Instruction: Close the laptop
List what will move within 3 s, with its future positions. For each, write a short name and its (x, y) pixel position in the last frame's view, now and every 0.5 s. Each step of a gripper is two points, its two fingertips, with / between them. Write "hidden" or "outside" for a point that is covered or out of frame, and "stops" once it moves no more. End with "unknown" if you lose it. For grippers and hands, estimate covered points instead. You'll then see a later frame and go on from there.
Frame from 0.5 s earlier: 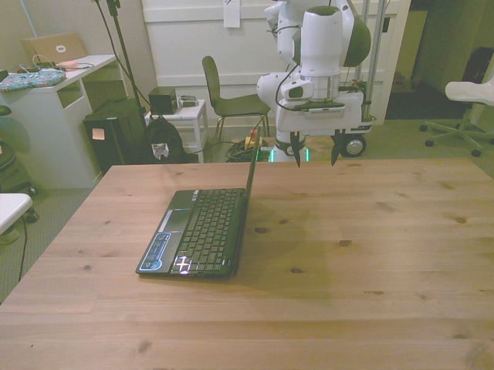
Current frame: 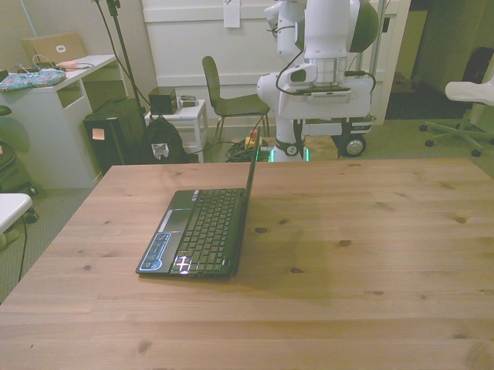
black laptop: (208, 221) (208, 221) (208, 221) (208, 221) (208, 221) (205, 220) (197, 217)
gripper: (304, 154)/(337, 153) (277, 169)/(314, 171) (272, 174)/(312, 176) (274, 173)/(299, 174) (272, 172)/(284, 173) (250, 169)/(250, 169) (196, 174)/(196, 174)

